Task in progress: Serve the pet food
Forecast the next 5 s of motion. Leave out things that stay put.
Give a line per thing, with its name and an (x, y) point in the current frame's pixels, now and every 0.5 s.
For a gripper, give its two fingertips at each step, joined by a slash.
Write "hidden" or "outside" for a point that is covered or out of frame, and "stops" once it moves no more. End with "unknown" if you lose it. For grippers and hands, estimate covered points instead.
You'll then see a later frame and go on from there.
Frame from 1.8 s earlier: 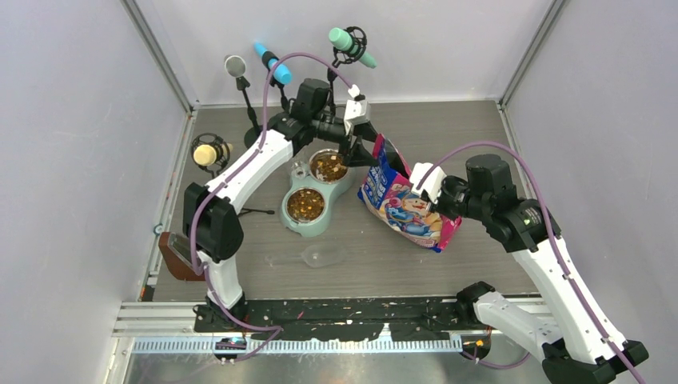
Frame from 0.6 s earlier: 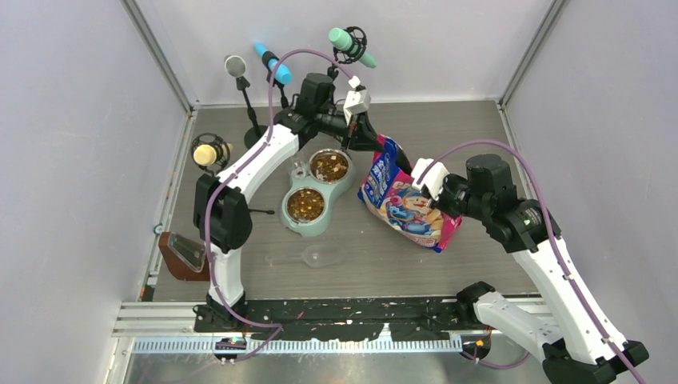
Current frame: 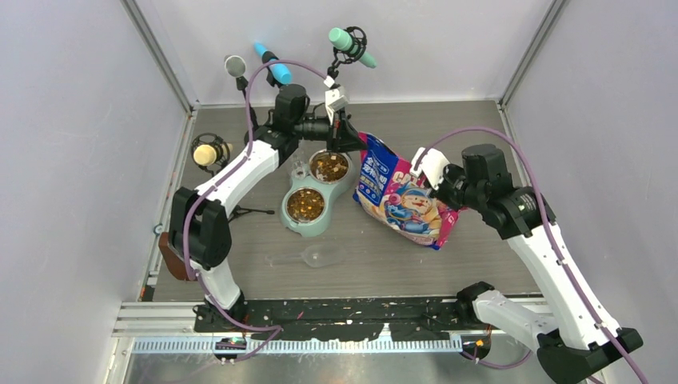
cat food bag: (402, 195) (400, 186) stops
robot's left gripper: (367, 145)/(367, 145) (357, 151)/(357, 151) (348, 150)/(351, 155) (349, 145)/(354, 155) (343, 135)/(349, 146) (291, 112)/(319, 132) (288, 118)/(314, 138) (342, 137)/(352, 161) (362, 146)/(365, 170) (365, 153)/(366, 167) (366, 151)/(366, 162)
robot's right gripper: (437, 188)/(438, 187) (449, 161)/(449, 161) (425, 157)/(435, 147) (415, 158)/(432, 148) (424, 138)/(454, 130) (447, 124)/(485, 124) (427, 128)/(459, 120) (372, 163)/(386, 140) (386, 175)/(393, 159) (394, 176)/(398, 163) (410, 175)/(414, 162)

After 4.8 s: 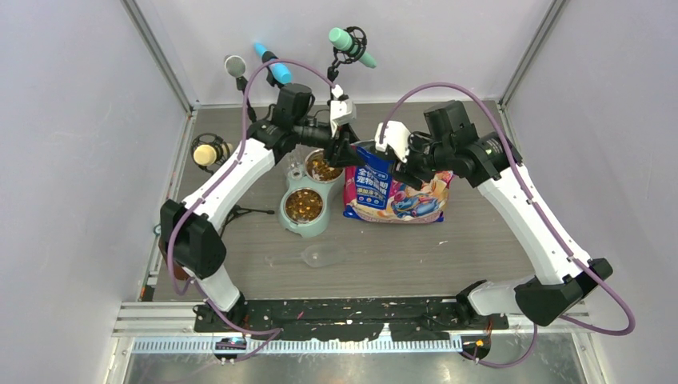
robot's left gripper: (365, 151)/(366, 163) (364, 156)/(364, 166) (360, 161)/(360, 161) (355, 155)/(355, 155) (355, 156)/(355, 156) (356, 156)/(356, 156) (355, 157)/(355, 157) (352, 161)/(352, 161) (350, 160)/(350, 160) (353, 157)/(353, 157) (351, 153)/(351, 153)
robot's right gripper: (400, 179)/(405, 159) (417, 173)/(420, 163) (424, 165)/(424, 165) (431, 157)/(431, 157) (409, 164)/(432, 132) (378, 164)/(395, 134) (370, 162)/(382, 128) (375, 165)/(376, 136) (383, 155)/(383, 154) (391, 154)/(392, 153) (434, 152)/(435, 149)

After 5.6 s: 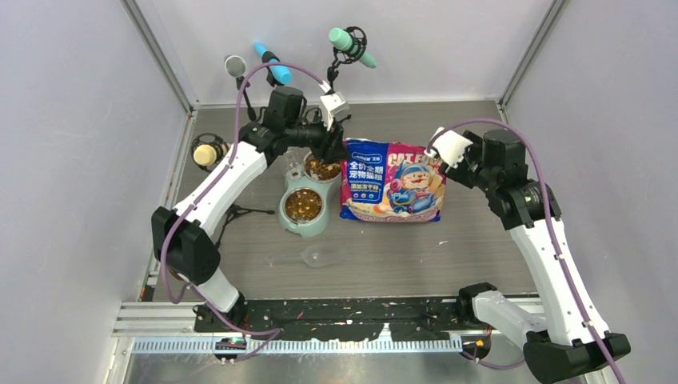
robot's left gripper: (346, 147)/(351, 156) (329, 127)/(341, 144) (279, 104)/(305, 119) (317, 137)/(337, 157) (346, 138)/(360, 158) (351, 145)/(357, 155) (354, 149)/(356, 152) stops
robot's right gripper: (463, 166)/(477, 147) (459, 142)/(487, 127) (426, 122)/(451, 114) (390, 129)/(408, 110) (367, 142)/(376, 124) (361, 151)/(368, 135) (361, 151)/(363, 144) (364, 154)/(366, 147) (383, 152)/(383, 151) (416, 153)/(416, 152) (448, 154)/(449, 153)

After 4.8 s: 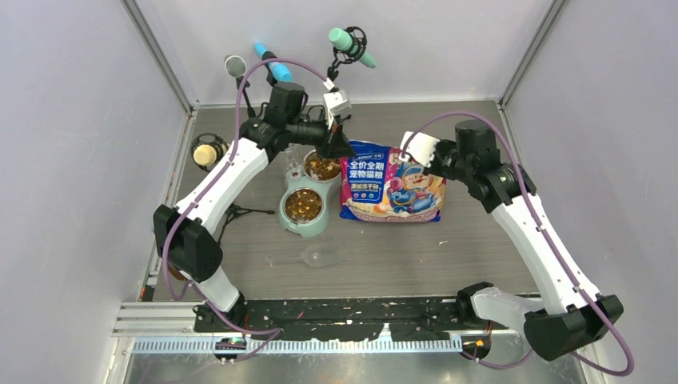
robot's left gripper: (354, 152)/(354, 152) (354, 151)/(354, 152) (348, 154)/(349, 156) (338, 153)/(342, 162) (340, 150)/(346, 165) (344, 152)/(348, 163) (348, 151)/(350, 156) stops
robot's right gripper: (437, 155)/(437, 154) (454, 153)/(454, 152) (459, 159)/(463, 153) (457, 168)/(465, 158) (448, 169)/(461, 151) (397, 169)/(411, 142) (361, 156)/(371, 132) (353, 151)/(356, 142) (351, 153)/(353, 145) (359, 153)/(359, 152) (372, 151)/(372, 150)

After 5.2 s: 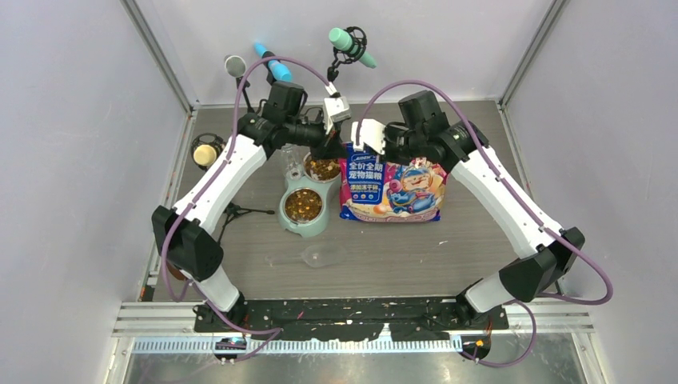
robot's right gripper: (384, 152)/(384, 151) (428, 151)/(428, 150) (461, 152)/(461, 151) (503, 144)/(509, 138) (438, 121)/(459, 104) (359, 150)/(367, 126) (353, 153)/(355, 143) (356, 153)/(358, 145) (367, 149)/(367, 148) (403, 150)/(403, 149) (451, 149)/(452, 148)

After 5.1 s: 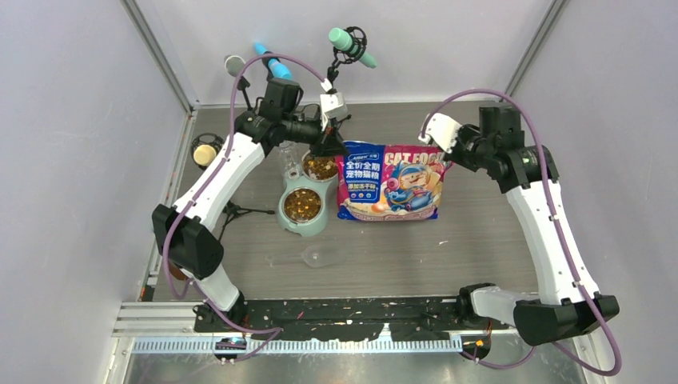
robot's left gripper: (349, 151)/(349, 152) (343, 153)/(343, 155) (338, 146)/(342, 159) (346, 151)/(349, 160) (347, 153)/(348, 157) (348, 151)/(348, 151) (349, 147)/(349, 147) (347, 148)/(347, 148) (344, 150)/(344, 150) (337, 137)/(343, 151) (345, 153)/(347, 159)
robot's right gripper: (459, 149)/(459, 148) (486, 137)/(491, 131) (405, 139)/(420, 116) (355, 149)/(360, 126) (355, 156)/(356, 145) (357, 148)/(357, 148) (377, 146)/(377, 146) (425, 146)/(425, 145) (485, 145)/(486, 145) (447, 134)/(467, 114) (365, 155)/(373, 130)

